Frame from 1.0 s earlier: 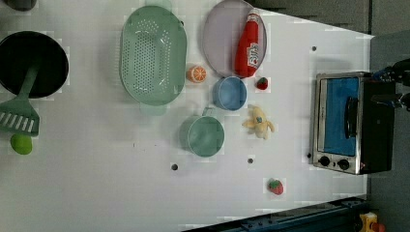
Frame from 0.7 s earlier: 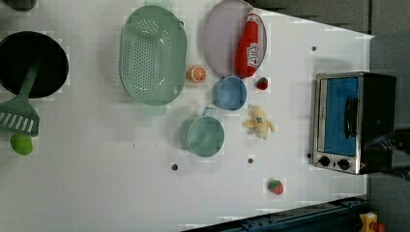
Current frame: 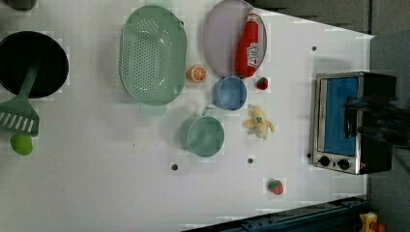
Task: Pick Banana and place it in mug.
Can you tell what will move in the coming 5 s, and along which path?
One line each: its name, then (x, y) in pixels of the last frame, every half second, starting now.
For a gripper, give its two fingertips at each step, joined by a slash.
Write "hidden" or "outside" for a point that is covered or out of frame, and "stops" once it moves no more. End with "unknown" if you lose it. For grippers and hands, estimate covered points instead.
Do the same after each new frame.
yellow peeled toy banana: (259, 123) (259, 123) (259, 123) (257, 122) (260, 122) (283, 121) (333, 126) (326, 127) (256, 142) (210, 145) (203, 139)
black robot gripper: (346, 104)/(356, 129) (280, 119)/(299, 135) (257, 123)/(275, 136) (252, 124)/(266, 132) (252, 124)/(262, 129) (274, 124)/(284, 128) (323, 128)/(333, 131) (317, 129)/(326, 133) (245, 145)/(256, 149) (201, 149)/(211, 153) (195, 137)/(213, 157)

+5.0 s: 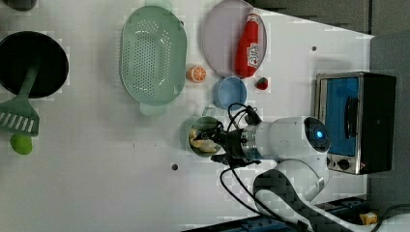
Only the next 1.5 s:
black robot gripper: (193, 138)/(211, 158) (224, 121)/(243, 145) outside outside

